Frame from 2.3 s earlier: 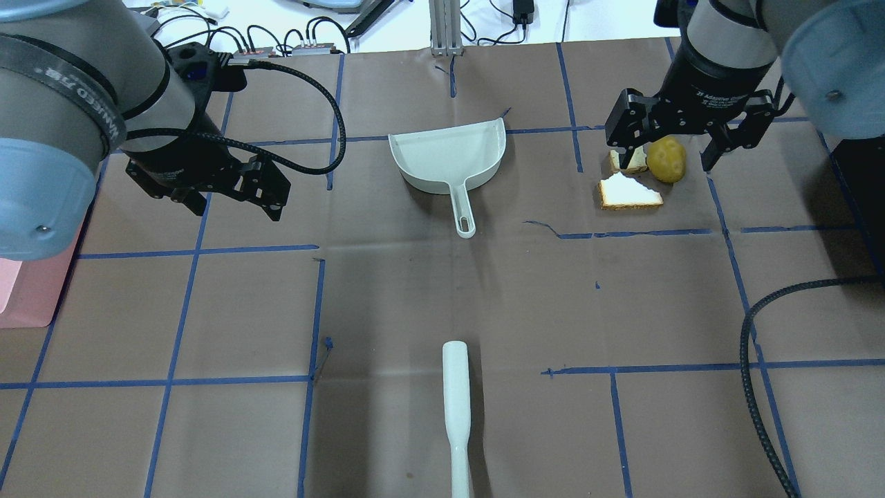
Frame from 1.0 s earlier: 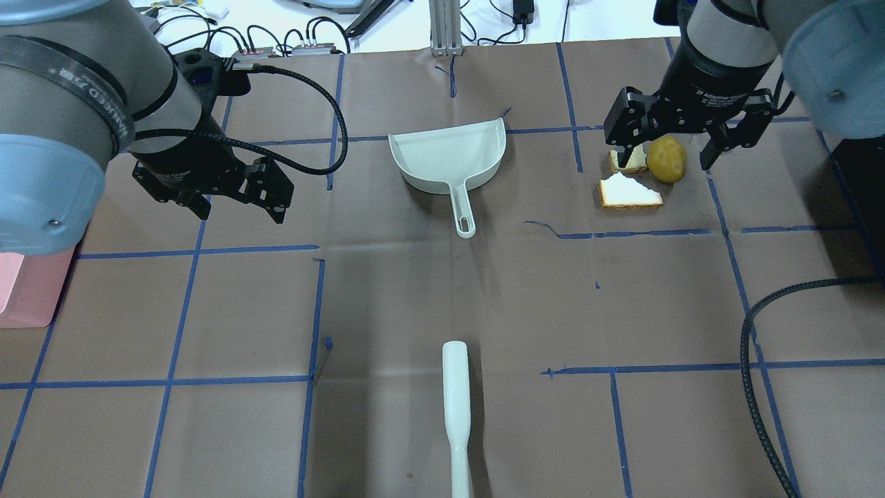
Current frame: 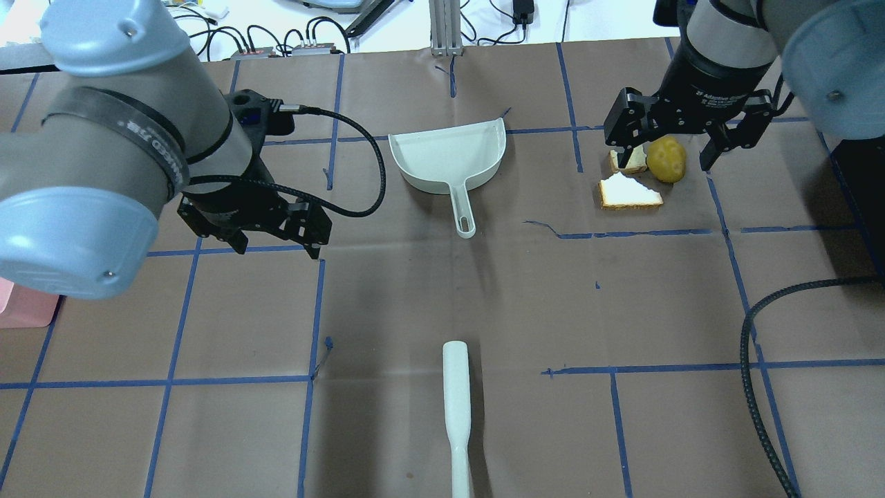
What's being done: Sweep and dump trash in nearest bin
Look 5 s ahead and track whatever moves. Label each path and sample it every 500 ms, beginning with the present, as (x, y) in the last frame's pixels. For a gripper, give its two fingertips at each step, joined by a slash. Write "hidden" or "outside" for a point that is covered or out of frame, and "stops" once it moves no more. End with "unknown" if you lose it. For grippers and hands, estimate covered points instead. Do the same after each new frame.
robot's left gripper: (247, 249)/(313, 253) (317, 317)/(383, 317) (373, 367)/(438, 366) (402, 411)/(467, 412) (408, 438)/(471, 434) (427, 440)/(489, 443) (429, 447)/(490, 446) (433, 461)/(493, 462) (432, 478)/(487, 479) (432, 482)/(480, 483) (436, 479)/(478, 480)

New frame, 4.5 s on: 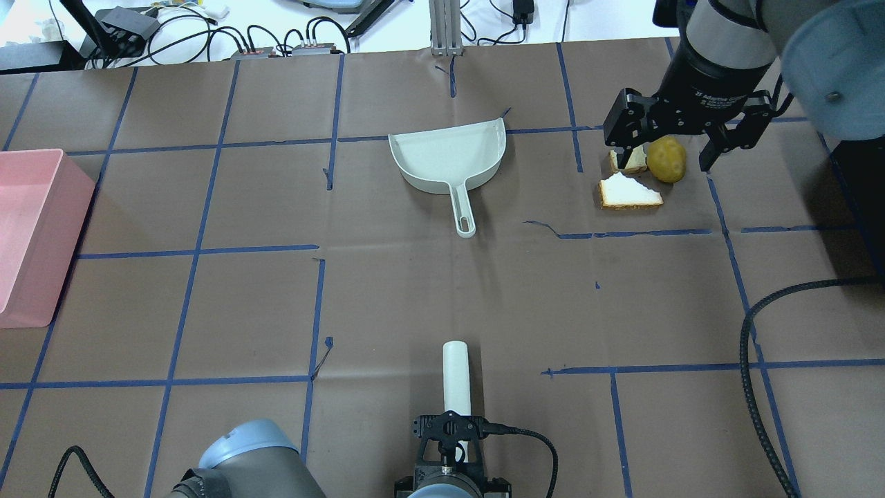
white hand brush: (458, 434) (458, 434) (458, 434) (460, 428) (442, 400) (381, 342) (321, 284) (292, 237) (272, 200) (282, 201) (285, 202)
robot's left gripper: (432, 482)/(479, 483) (437, 479)/(478, 480) (441, 479)/(474, 479) (450, 477)/(467, 478) (441, 439)/(459, 439) (380, 371)/(398, 371) (308, 319)/(326, 319) (268, 266)/(285, 266) (257, 234)/(274, 235) (266, 234)/(283, 235) (270, 235)/(287, 236)
robot's right gripper: (623, 164)/(698, 166) (623, 164)/(698, 166) (623, 164)/(698, 166) (623, 163)/(698, 166) (623, 163)/(698, 166) (622, 164)/(698, 166) (617, 162)/(693, 165) (584, 159)/(655, 161) (546, 161)/(614, 163) (480, 159)/(543, 159) (434, 164)/(493, 162)

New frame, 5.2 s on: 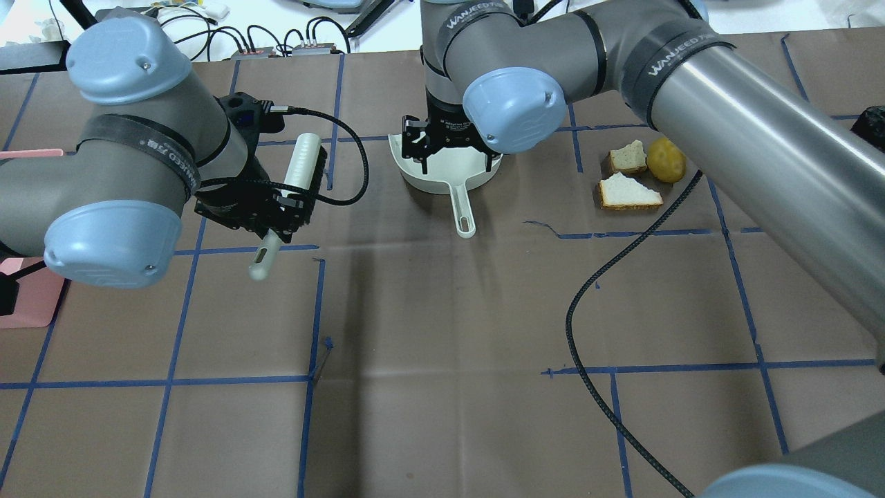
pale green dustpan: (451, 163) (451, 163) (451, 163) (451, 163) (451, 163) (451, 163) (457, 148) (463, 131) (518, 121) (587, 120) (659, 120)
robot's right gripper: (428, 171)/(486, 169) (429, 184)/(482, 181) (426, 190)/(475, 184) (431, 198)/(479, 191) (435, 206)/(483, 200) (442, 207)/(476, 203) (451, 200)/(468, 198) (464, 179)/(482, 177) (520, 165)/(540, 163) (621, 155)/(639, 147) (728, 144)/(739, 130)

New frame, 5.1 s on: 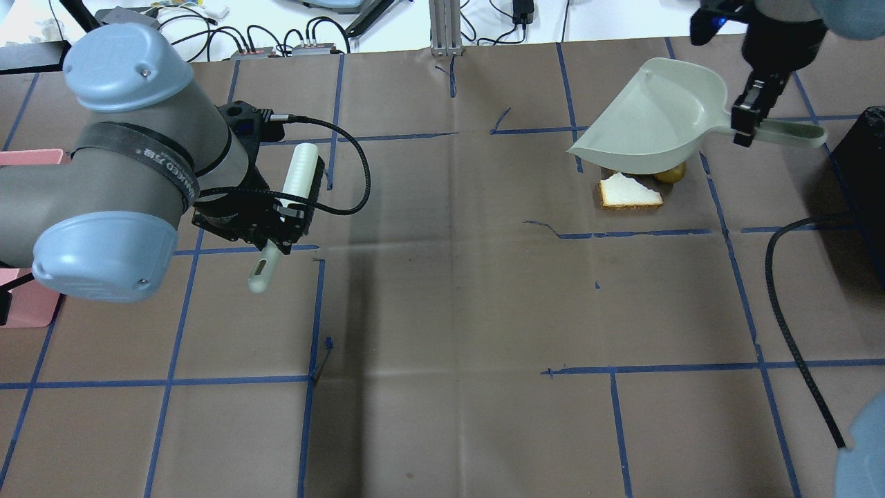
white hand brush: (285, 214) (285, 216) (296, 220) (332, 227) (370, 232) (446, 214) (522, 196) (583, 183) (595, 188) (616, 198) (641, 204)
pale green dustpan: (673, 120) (752, 126) (784, 129) (776, 133) (767, 137) (759, 145) (750, 152) (743, 158) stops
robot's left gripper: (269, 248)/(287, 249) (269, 249)/(287, 250) (272, 253)/(289, 253) (295, 262)/(313, 261) (361, 264)/(377, 263) (463, 233)/(479, 233) (533, 217)/(548, 217) (575, 210)/(590, 209) (583, 216)/(597, 216) (595, 234)/(609, 235) (624, 236)/(639, 235)
robot's right gripper: (746, 143)/(756, 129) (851, 129)/(853, 113) outside (881, 105)/(872, 91) (853, 115)/(846, 101) (836, 131)/(831, 117) (831, 139)/(825, 125) (826, 144)/(820, 130) (819, 145)/(813, 132) stops

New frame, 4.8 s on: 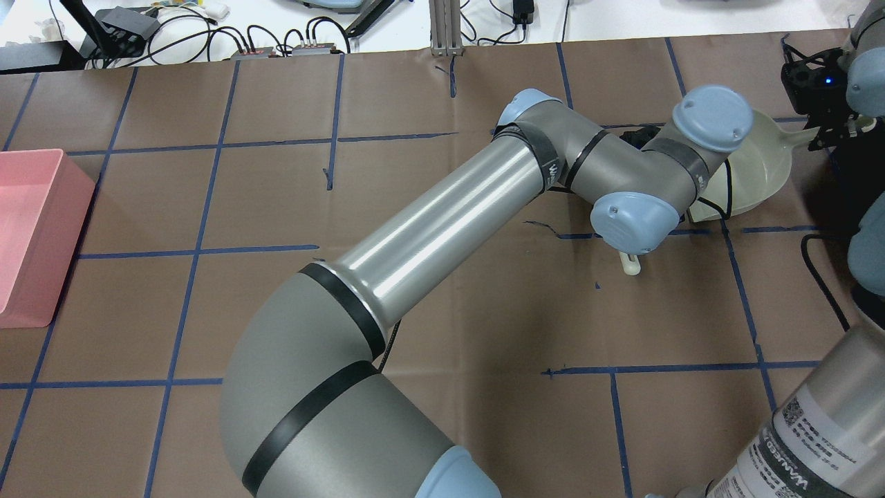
white hand brush: (628, 203) (661, 205) (690, 207) (724, 213) (743, 219) (723, 225) (705, 231) (644, 243) (575, 268) (524, 320) (488, 373)
pale green dustpan: (738, 159) (734, 158) (730, 158) (730, 158) (730, 158) (729, 158) (727, 158) (727, 158) (727, 157) (724, 152) (726, 146)
robot's left gripper: (610, 236)/(624, 236) (645, 235)/(660, 234) (683, 241)/(698, 239) (722, 244)/(739, 241) (759, 248)/(776, 244) (740, 255)/(758, 252) (705, 264)/(722, 261) (633, 277)/(650, 275) (566, 313)/(583, 311) (521, 361)/(538, 359) (480, 418)/(497, 416)
robot's right gripper: (818, 146)/(812, 132) (818, 145)/(813, 132) (819, 145)/(813, 131) (818, 145)/(812, 131) (818, 144)/(813, 131) (817, 145)/(812, 131) (814, 148)/(809, 135) (805, 148)/(800, 135) (802, 147)/(797, 133) (800, 144)/(795, 130) (810, 137)/(805, 123)

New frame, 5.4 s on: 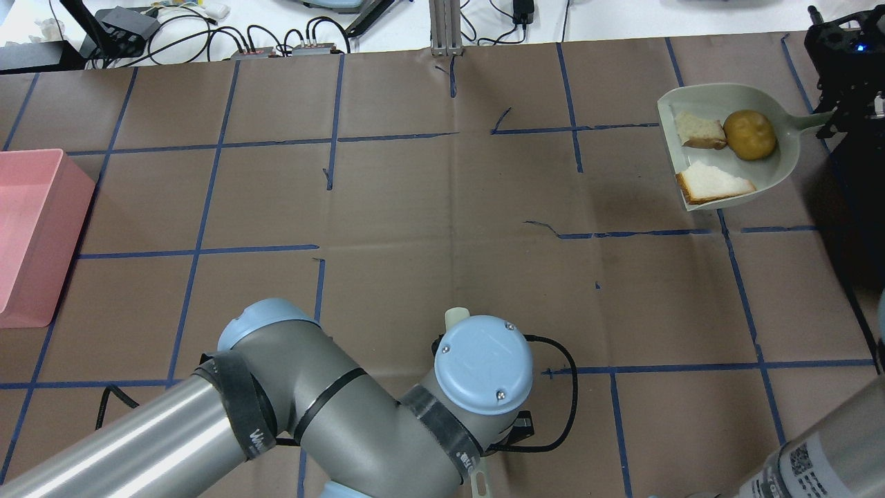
pale green dustpan: (734, 142) (754, 141) (809, 137) (856, 139) (880, 147) hidden hidden hidden hidden hidden hidden
large bread slice: (712, 183) (729, 184) (781, 183) (837, 189) (880, 195) hidden hidden hidden hidden hidden hidden
small bread piece: (700, 130) (714, 126) (763, 120) (817, 122) (867, 126) hidden hidden hidden hidden hidden hidden
yellow potato: (750, 134) (769, 132) (826, 126) (867, 126) hidden hidden hidden hidden hidden hidden hidden
robot's left gripper: (466, 445)/(483, 443) (464, 449)/(481, 449) (461, 452)/(478, 452) (456, 451)/(473, 451) (449, 450)/(466, 450) (442, 448)/(458, 448) (442, 450)/(458, 450) (442, 448)/(459, 448) (442, 447)/(460, 447) (434, 443)/(468, 443) (425, 407)/(483, 407)
robot's right gripper: (826, 134)/(819, 119) (862, 129)/(854, 112) outside outside outside outside outside outside outside outside outside

